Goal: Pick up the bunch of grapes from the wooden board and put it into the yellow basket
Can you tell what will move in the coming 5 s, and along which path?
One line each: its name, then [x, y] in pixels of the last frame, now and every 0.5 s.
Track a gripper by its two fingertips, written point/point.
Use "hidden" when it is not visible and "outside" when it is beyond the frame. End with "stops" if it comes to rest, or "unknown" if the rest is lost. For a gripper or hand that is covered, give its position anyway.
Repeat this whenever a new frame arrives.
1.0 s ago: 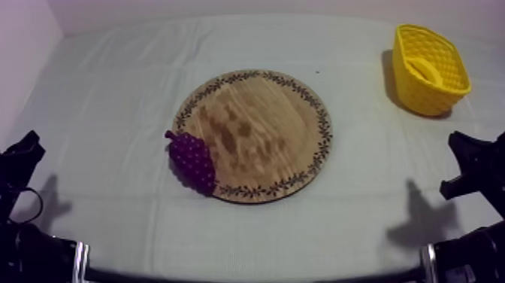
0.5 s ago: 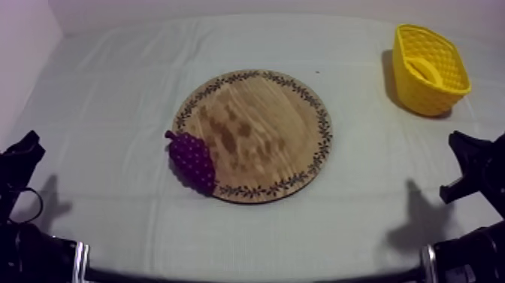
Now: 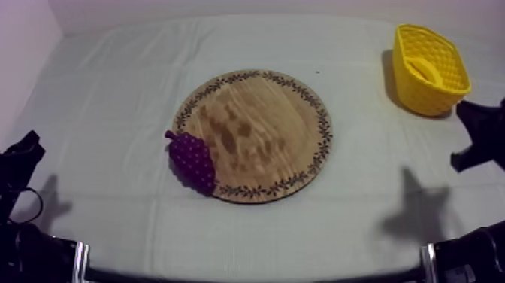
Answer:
purple bunch of grapes: [192, 163] [192, 163] [192, 163] [192, 163] [192, 163] [192, 163] [192, 163] [192, 163] [192, 163] [193, 162] [208, 134]
robot's right gripper: [464, 111]/[464, 111] [460, 15]/[460, 15] outside [270, 37]/[273, 35] [220, 103]/[263, 72] [183, 143]/[234, 100] [184, 150]/[227, 112] [181, 158]/[222, 121] [180, 168]/[219, 131] [183, 167]/[211, 137] [196, 141]/[223, 114]

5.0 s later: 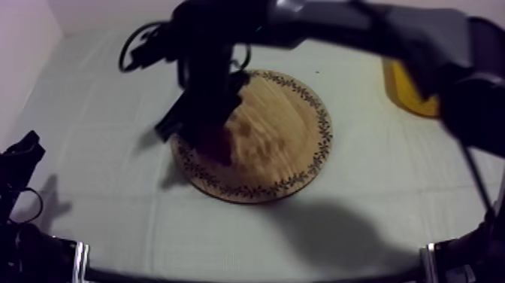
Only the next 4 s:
purple bunch of grapes: [208, 134] [294, 31] [414, 14] [444, 35] [419, 65] [419, 70] stops
robot's right gripper: [196, 141]/[223, 114] [285, 37]/[316, 23] [400, 9]/[428, 10] [433, 29]/[460, 34] [432, 20]/[471, 26] [482, 4]/[497, 9] [491, 48]/[495, 48] [459, 132]/[460, 132] [451, 145]/[452, 144]

